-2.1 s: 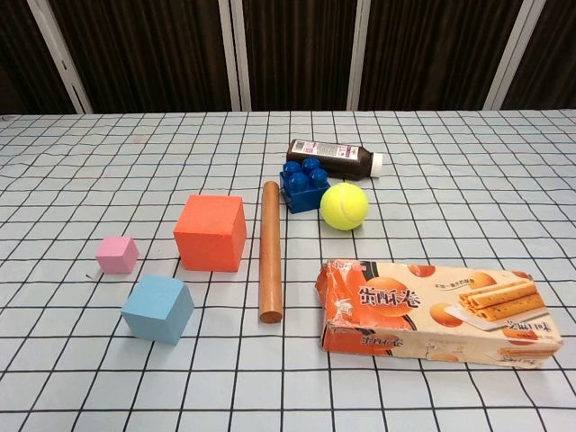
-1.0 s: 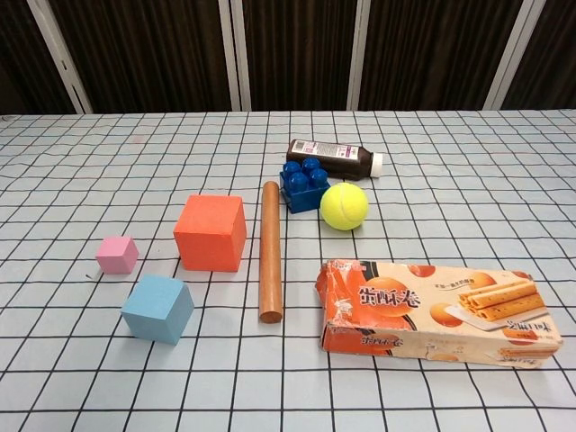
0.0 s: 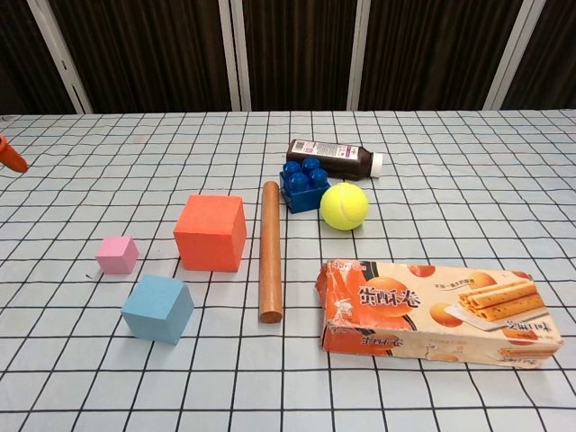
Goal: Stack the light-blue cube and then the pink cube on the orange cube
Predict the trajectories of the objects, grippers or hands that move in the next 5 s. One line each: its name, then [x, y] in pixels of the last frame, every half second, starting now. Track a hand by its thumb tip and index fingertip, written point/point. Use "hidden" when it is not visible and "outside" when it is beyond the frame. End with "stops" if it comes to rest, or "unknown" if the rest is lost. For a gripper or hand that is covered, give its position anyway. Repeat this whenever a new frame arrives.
light-blue cube: [158, 309] [158, 309] [158, 309] [158, 309] [158, 309] [158, 309] [158, 309] [159, 309] [160, 307] [159, 296] [159, 251]
robot hand: [0, 225]/[25, 170] [69, 269]/[114, 207] [112, 289]/[150, 239] [127, 307]/[172, 250] [116, 327]/[172, 257] [118, 330]/[169, 266] [123, 332]/[170, 274] [129, 328]/[170, 278] [136, 316]/[171, 278] [136, 306]/[168, 267] [134, 259]/[164, 221]

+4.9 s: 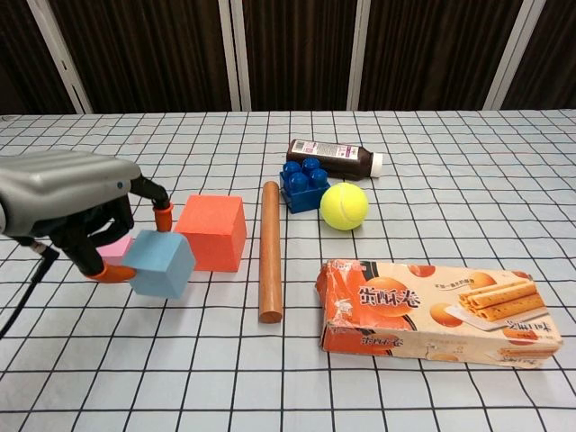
light-blue cube: [159, 264] [157, 198] [192, 182] [199, 188] [199, 194] [200, 193] [199, 196] stops
robot hand: [134, 274]/[165, 234] [136, 203]/[159, 167] [175, 185]/[192, 153] [184, 191]/[200, 160] [183, 197]/[199, 167] [186, 196]/[201, 166] [185, 199]/[201, 170] [184, 202]/[201, 170] [186, 204]/[209, 162] [170, 200]/[199, 152] [78, 189]/[104, 148]

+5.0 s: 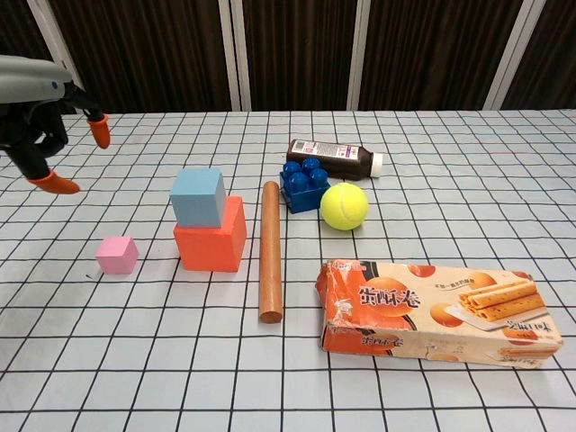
pink cube: [117, 255] [117, 255] [117, 255] [117, 255] [117, 255] [117, 255] [117, 255] [117, 254] [113, 246] [110, 217] [126, 171]
robot hand: [78, 189]/[104, 148] [78, 233]/[98, 196] [93, 258]/[113, 225] [100, 264]/[120, 233] [102, 266]/[120, 235] [103, 266]/[120, 238] [104, 264]/[121, 239] [106, 259]/[121, 238] [103, 251]/[117, 230] [98, 222]/[111, 201] [113, 173]/[126, 153]

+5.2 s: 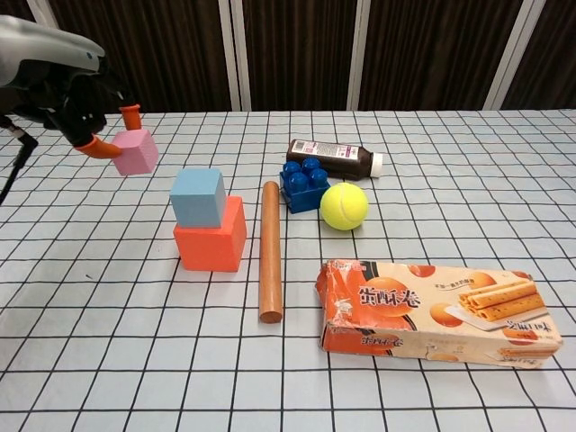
pink cube: [134, 151] [184, 155] [185, 159] [185, 162] [189, 163] [193, 164] [195, 165] [194, 166] [189, 168] stops
robot hand: [121, 152]/[134, 132] [174, 154]/[184, 136] [176, 159]/[185, 140] [176, 162]/[185, 143] [180, 163]/[189, 144] [185, 165]/[194, 145] [187, 166]/[195, 145] [186, 168]/[194, 147] [181, 169]/[190, 148] [179, 169]/[190, 146] [179, 168]/[195, 142]

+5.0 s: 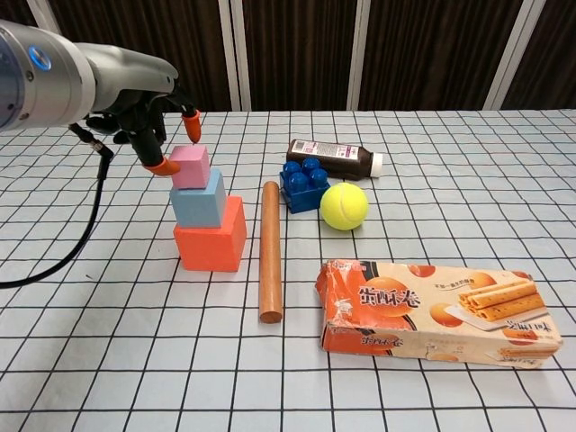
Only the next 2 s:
robot hand: [179, 168]/[195, 142] [158, 162]/[177, 133] [72, 90]/[91, 51] outside outside

